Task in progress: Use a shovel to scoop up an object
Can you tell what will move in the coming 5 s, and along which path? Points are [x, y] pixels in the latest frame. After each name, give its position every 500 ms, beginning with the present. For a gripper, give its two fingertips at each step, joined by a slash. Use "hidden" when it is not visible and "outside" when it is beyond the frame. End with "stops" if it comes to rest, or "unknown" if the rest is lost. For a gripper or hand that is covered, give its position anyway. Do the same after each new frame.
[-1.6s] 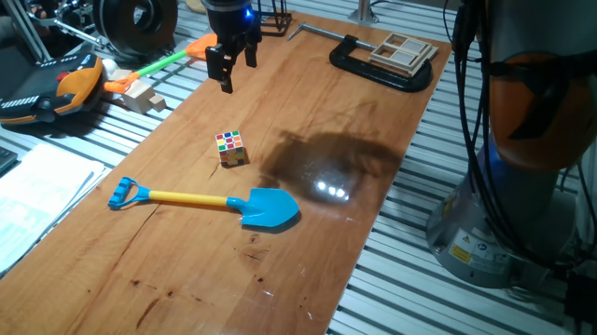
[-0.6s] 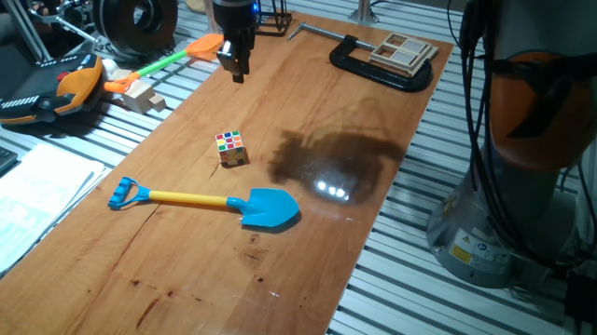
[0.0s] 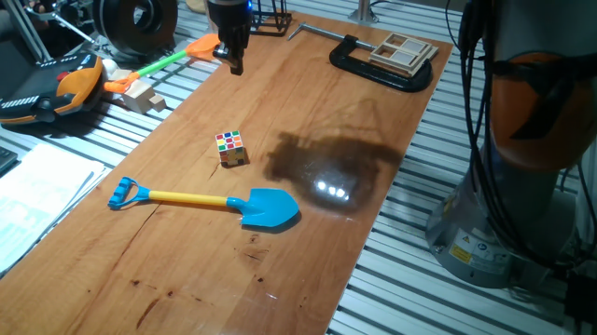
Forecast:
gripper: [239, 71]/[239, 71] [239, 71]/[239, 71] [239, 71]/[239, 71] [238, 71]/[238, 71] [221, 81]/[221, 81] [206, 95]/[206, 95] [192, 116]/[192, 116] [186, 125]/[186, 125] stops

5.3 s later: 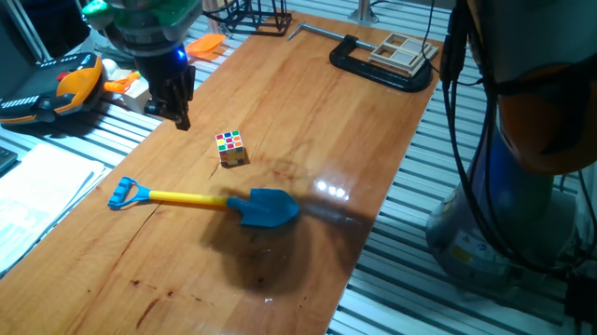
gripper: [186, 125]/[186, 125] [182, 131]/[182, 131] [174, 148]/[174, 148] [168, 168]/[168, 168] [168, 174]/[168, 174] [170, 177]/[170, 177] [171, 183]/[173, 179] [172, 183]/[174, 179] [172, 183]/[174, 179] [172, 183]/[174, 180] [173, 188]/[174, 185]

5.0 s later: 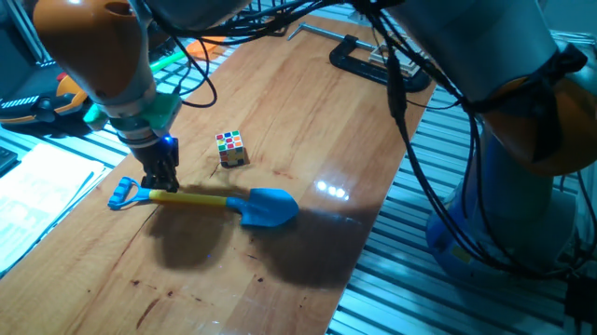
blue and yellow toy shovel: [209, 201] [209, 201] [209, 201] [209, 201] [209, 201] [208, 198] [207, 193] [205, 183] [203, 176] [210, 162] [210, 163]
gripper: [173, 188]/[174, 185] [173, 191]/[175, 188] [173, 199]/[178, 188] [173, 202]/[177, 191] [173, 202]/[176, 194] [173, 199]/[176, 192] [170, 190]/[173, 183] [166, 181]/[169, 174] [166, 175]/[168, 169] [173, 160]/[176, 153] [174, 160]/[177, 154]

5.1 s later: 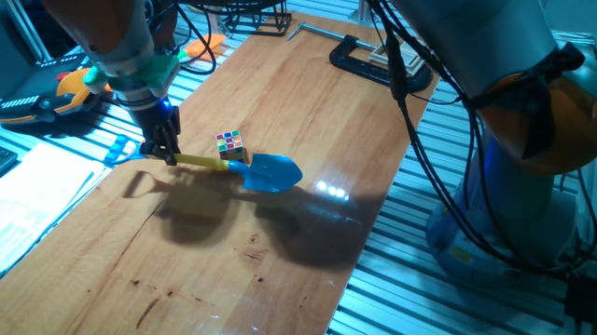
blue and yellow toy shovel: [210, 164] [209, 167] [207, 171] [207, 166] [212, 146] [224, 124] [226, 118] [222, 122] [220, 118] [224, 106] [235, 94]
gripper: [173, 161]/[177, 154] [174, 161]/[177, 155] [173, 161]/[178, 155] [173, 157]/[178, 151] [179, 133]/[184, 127] [191, 112]/[196, 107] [197, 107]/[202, 103] [196, 107]/[202, 103] [196, 107]/[202, 103] [197, 90]/[203, 86] [211, 78]/[217, 74]

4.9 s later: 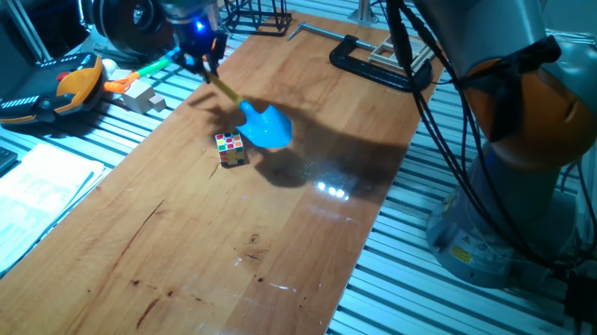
blue and yellow toy shovel: [232, 96] [245, 89] [245, 88] [240, 91] [235, 92] [234, 89] [242, 81] [248, 70] [251, 68] [256, 69] [257, 70]
gripper: [208, 81]/[214, 77] [222, 71]/[228, 67] [222, 69]/[228, 66] [222, 69]/[229, 66] [222, 69]/[229, 67] [222, 66]/[229, 64] [232, 50]/[239, 49] [241, 41]/[248, 41] [249, 34]/[256, 34] [256, 34]/[263, 35] [259, 34]/[266, 35]

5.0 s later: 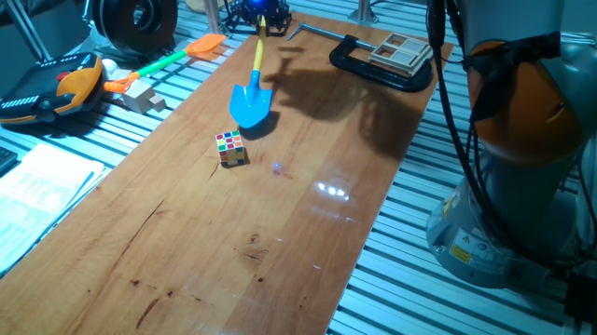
blue and yellow toy shovel: [257, 70] [255, 74] [257, 78] [258, 79] [260, 80] [261, 82] [263, 83] [262, 85] stops
gripper: [259, 34]/[266, 35] [259, 36]/[266, 37] [261, 41]/[268, 42] [264, 42]/[271, 43] [268, 42]/[275, 43] [270, 44]/[276, 45] [271, 45]/[277, 46] stops

